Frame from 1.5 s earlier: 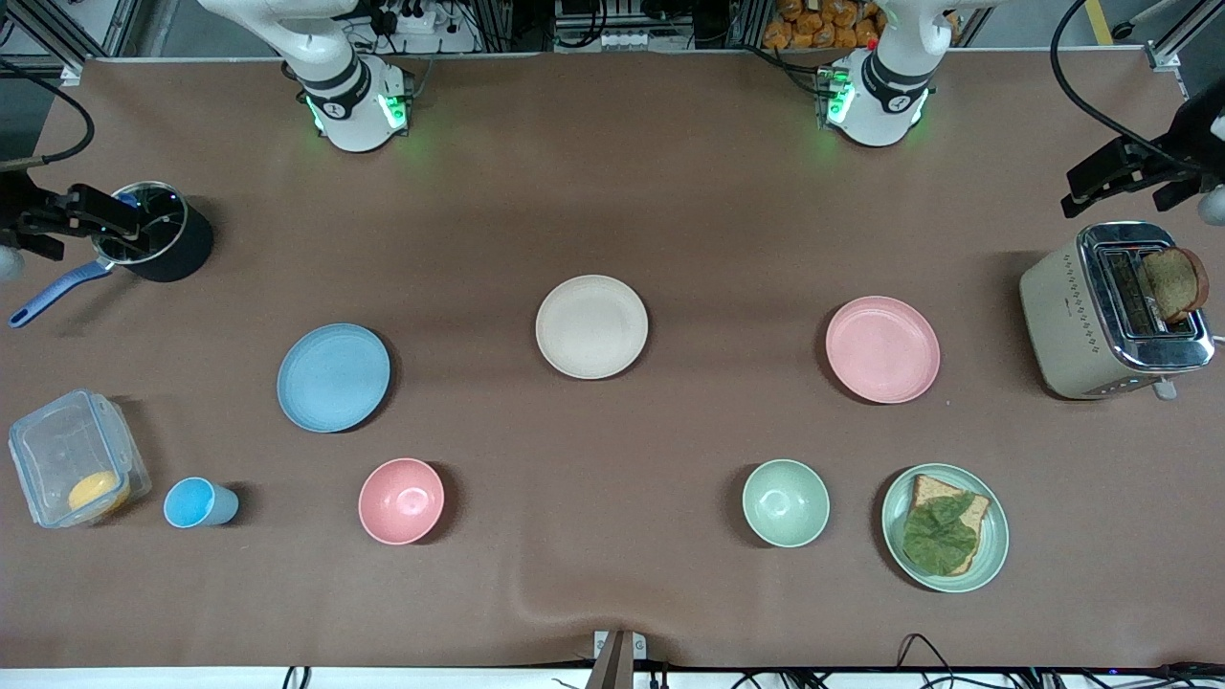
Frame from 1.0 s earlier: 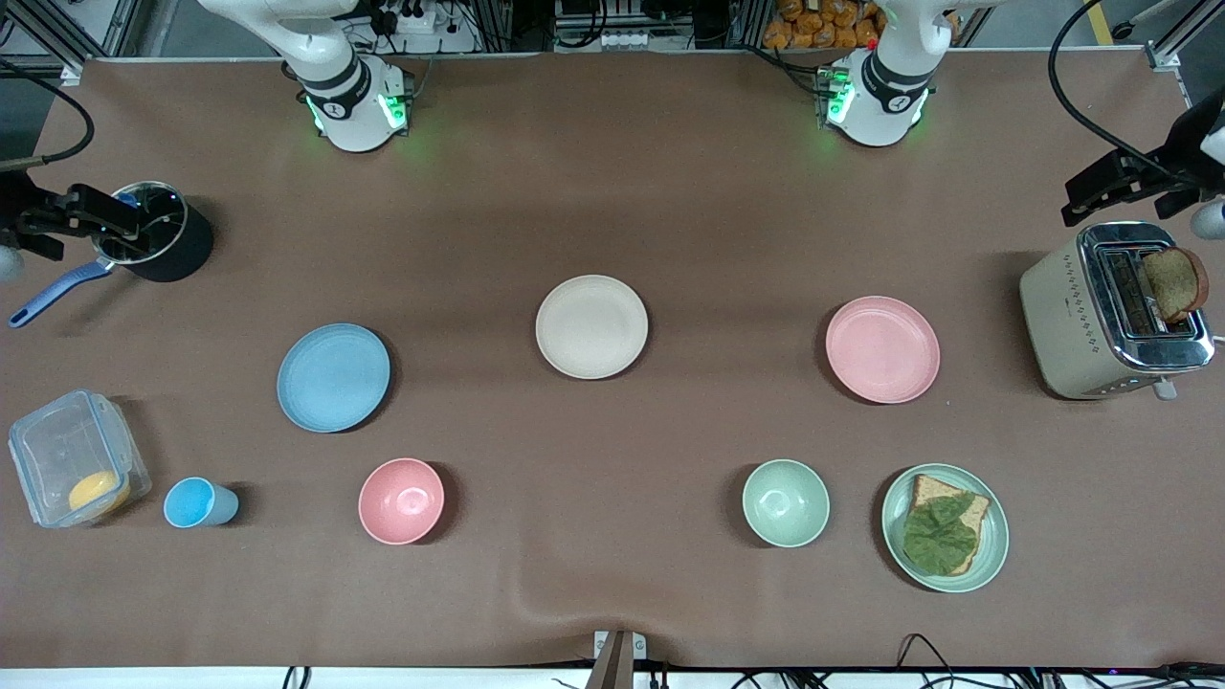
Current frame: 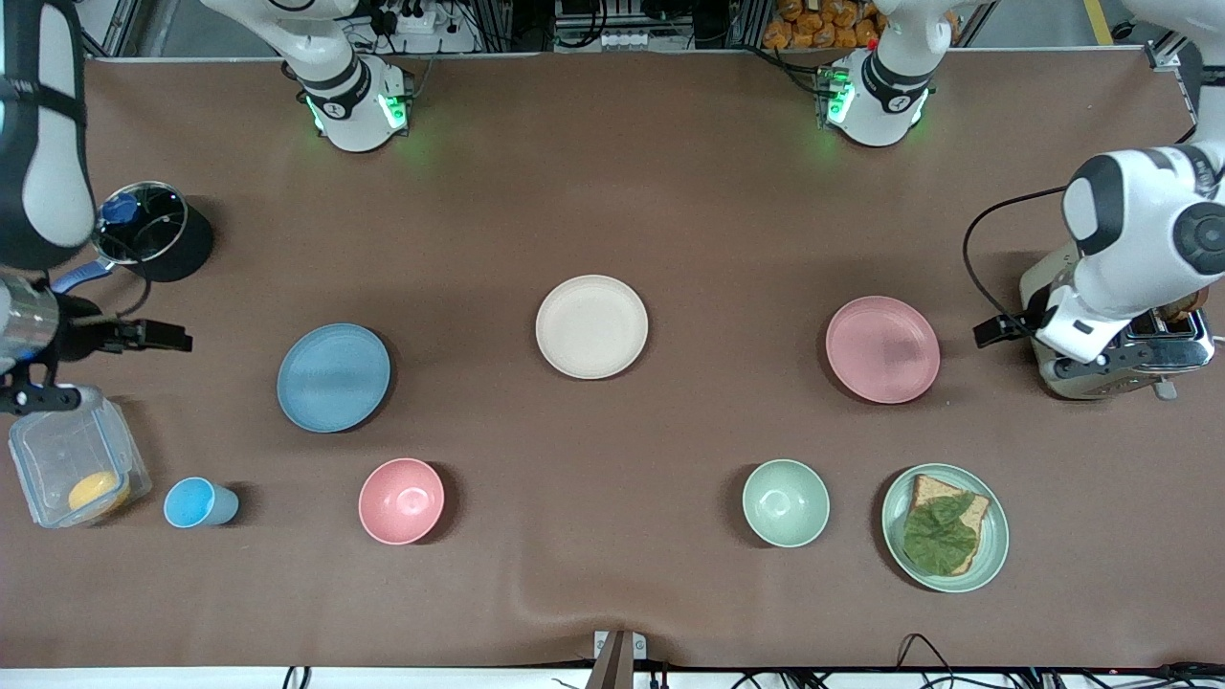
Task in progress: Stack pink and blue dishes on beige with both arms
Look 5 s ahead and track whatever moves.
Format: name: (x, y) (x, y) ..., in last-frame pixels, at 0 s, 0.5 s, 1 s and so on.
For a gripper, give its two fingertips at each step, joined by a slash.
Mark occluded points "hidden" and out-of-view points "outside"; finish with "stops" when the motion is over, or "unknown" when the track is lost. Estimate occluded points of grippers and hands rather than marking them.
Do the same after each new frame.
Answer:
pink plate: (882, 350) (882, 350) (885, 351) (894, 356) (859, 359) (762, 347) (661, 318) (606, 311) (602, 314) stops
blue plate: (333, 377) (333, 377) (333, 377) (333, 377) (333, 377) (342, 377) (337, 368) (367, 357) (417, 345) (466, 333) (474, 327)
robot's left gripper: (983, 344)/(1037, 333) (934, 351)/(982, 343) (926, 354)/(962, 347) (941, 354)/(945, 353) (919, 356)/(922, 356) (820, 338)/(823, 338) (714, 303)/(717, 302) (654, 295)/(657, 294) (644, 296)/(647, 295) (644, 301)/(646, 300) (636, 307)/(653, 303)
robot's right gripper: (124, 345)/(187, 344) (188, 380)/(243, 379) (231, 398)/(281, 397) (253, 384)/(300, 384) (278, 376)/(301, 375) (290, 382)/(293, 382) (272, 374)/(274, 373) (303, 365)/(304, 365) (349, 358)/(351, 358) (415, 335)/(416, 335) (408, 327)/(410, 327)

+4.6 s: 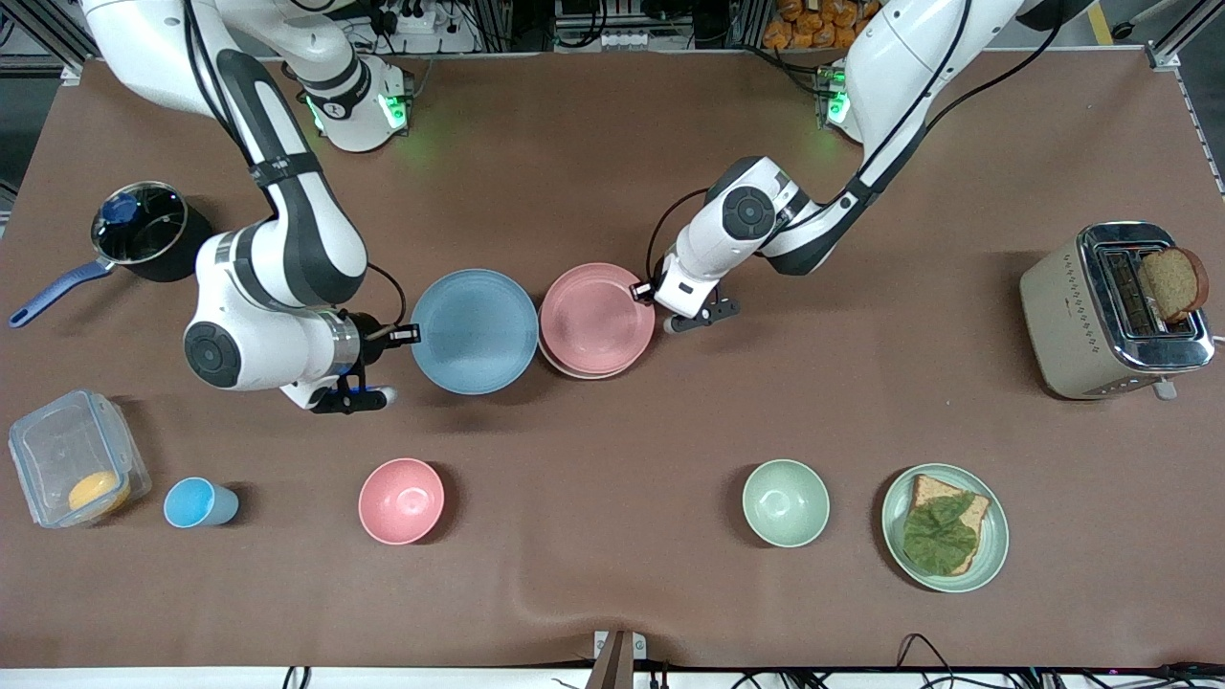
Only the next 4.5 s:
blue plate: (473, 331) (474, 326) (497, 321) (551, 319) (586, 318) stops
robot's left gripper: (645, 302)/(647, 301) (633, 310)/(655, 303) (697, 350)/(743, 331) (867, 365)/(920, 333) (960, 347)/(1029, 318) (1021, 292)/(1103, 279) (1075, 258)/(1159, 245) (1037, 257)/(1117, 248) (1006, 262)/(1085, 257) (1007, 271)/(1085, 266)
robot's right gripper: (415, 333)/(417, 333) (409, 326)/(410, 326) (437, 318)/(439, 318) (499, 308)/(501, 309) (536, 304)/(538, 305) (537, 302)/(545, 303) (508, 297)/(552, 305) (344, 337)/(397, 337) (188, 330)/(249, 320) (78, 258)/(158, 245)

